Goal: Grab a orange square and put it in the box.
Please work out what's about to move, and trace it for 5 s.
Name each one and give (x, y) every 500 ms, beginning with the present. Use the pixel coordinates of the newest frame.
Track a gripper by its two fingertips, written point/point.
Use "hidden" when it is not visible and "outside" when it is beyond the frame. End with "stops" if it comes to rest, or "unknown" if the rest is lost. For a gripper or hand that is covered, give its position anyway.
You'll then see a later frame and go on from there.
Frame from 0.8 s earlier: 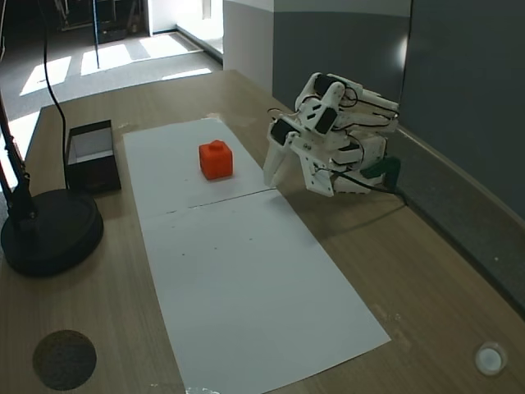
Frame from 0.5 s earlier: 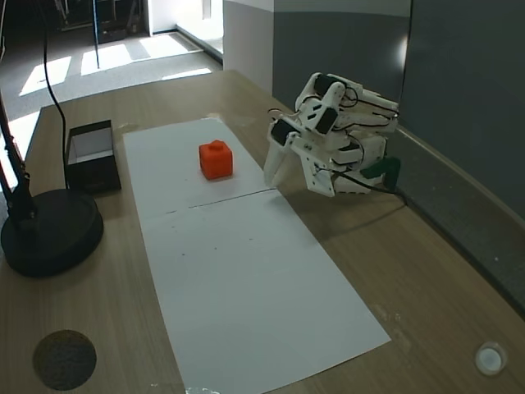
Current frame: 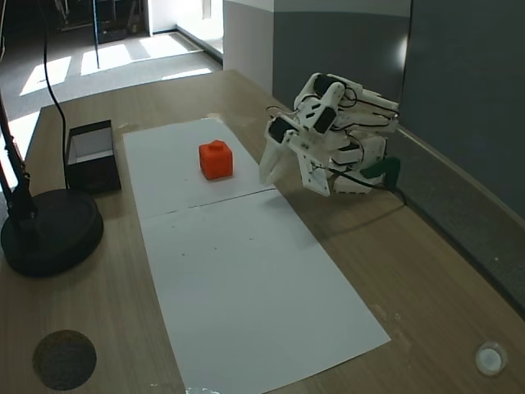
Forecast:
orange cube: (216, 160) (216, 160) (216, 160) (216, 160) (216, 159) (162, 120) (106, 89) (101, 106) (97, 130) (96, 151) (95, 152)
white robot gripper: (262, 182)/(267, 185) (226, 139)/(252, 163) (200, 119)/(238, 150) (195, 140)/(231, 158) (198, 155)/(228, 162) (150, 114)/(171, 125) (97, 76)/(114, 95) (92, 92)/(108, 111) (90, 102)/(104, 121) (115, 93)/(124, 106) (191, 64)/(196, 69)

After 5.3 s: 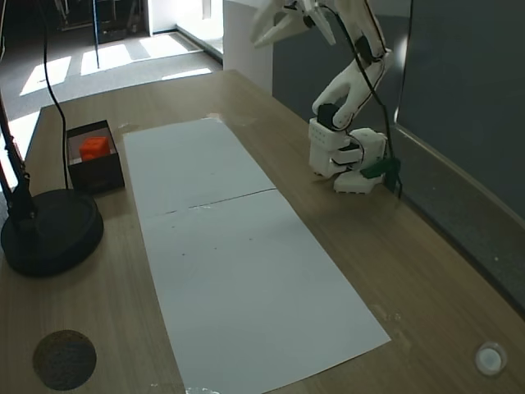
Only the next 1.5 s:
white robot gripper: (252, 41)/(255, 46) (267, 75)/(268, 80) (254, 134)/(257, 138) (246, 169)/(251, 172)

